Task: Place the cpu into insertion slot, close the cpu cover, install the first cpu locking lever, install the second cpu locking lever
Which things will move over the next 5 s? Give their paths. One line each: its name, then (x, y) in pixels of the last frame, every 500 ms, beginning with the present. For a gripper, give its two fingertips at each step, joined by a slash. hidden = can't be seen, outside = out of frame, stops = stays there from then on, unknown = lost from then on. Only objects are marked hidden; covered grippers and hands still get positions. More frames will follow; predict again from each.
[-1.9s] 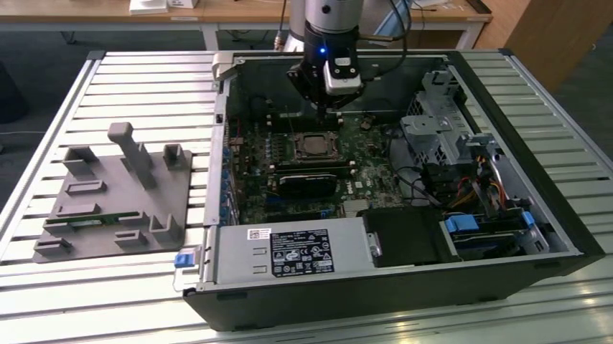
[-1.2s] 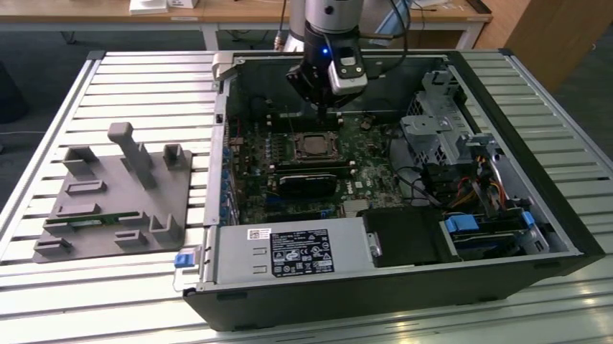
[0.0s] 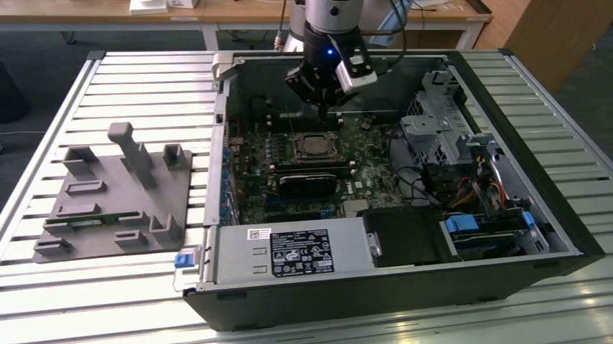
gripper: (321, 125)/(320, 125) (316, 126)/(316, 126) (315, 126)/(315, 126) (311, 126)/(311, 126) (306, 126)/(306, 126) (301, 127)/(301, 127) (293, 127)/(293, 127) (289, 127)/(288, 127) (283, 126)/(283, 126) (281, 124)/(280, 124) (280, 122)/(280, 122)

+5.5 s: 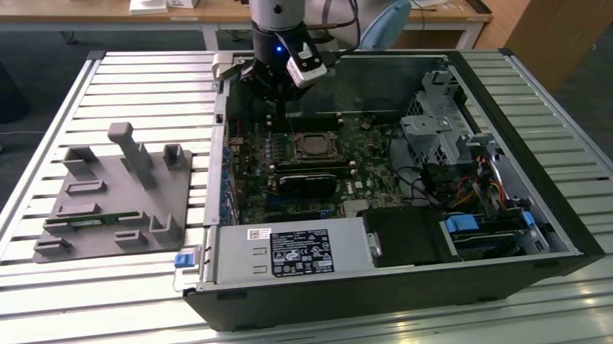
metal cpu locking lever: (291, 124) (296, 125) (300, 125) (304, 126) (309, 126) stops
gripper: (281, 120)/(281, 120) (288, 120)/(288, 120) (299, 119)/(299, 119) (302, 118)/(302, 118) (302, 118)/(302, 118) (304, 120)/(303, 120) (306, 122)/(306, 122) (308, 123)/(307, 123) stops

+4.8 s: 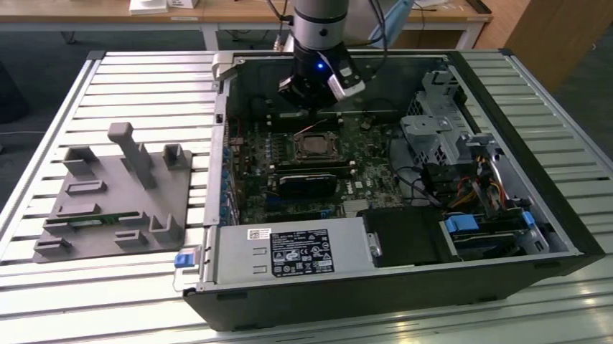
gripper: (311, 126)/(311, 126) (313, 126)/(313, 126) (315, 126)/(315, 126) (317, 126)/(316, 126) (319, 127)/(319, 127) (320, 129)/(319, 129) (320, 131)/(319, 131) stops

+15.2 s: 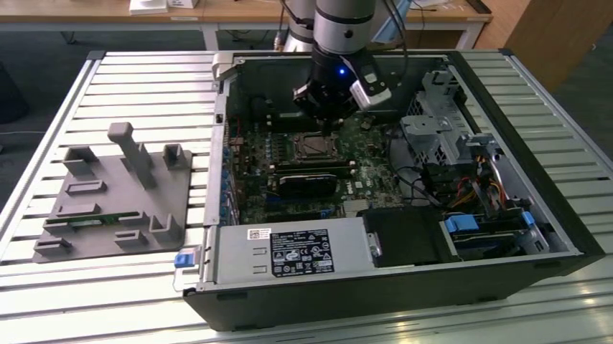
gripper: (325, 138)/(325, 138) (326, 141)/(325, 141) (326, 142)/(325, 142) (326, 145)/(326, 145) (326, 146)/(326, 146) (326, 149)/(326, 149) (323, 153)/(322, 153) (320, 154)/(320, 154) (319, 155)/(319, 155) (313, 157)/(313, 157) (312, 160)/(311, 160)

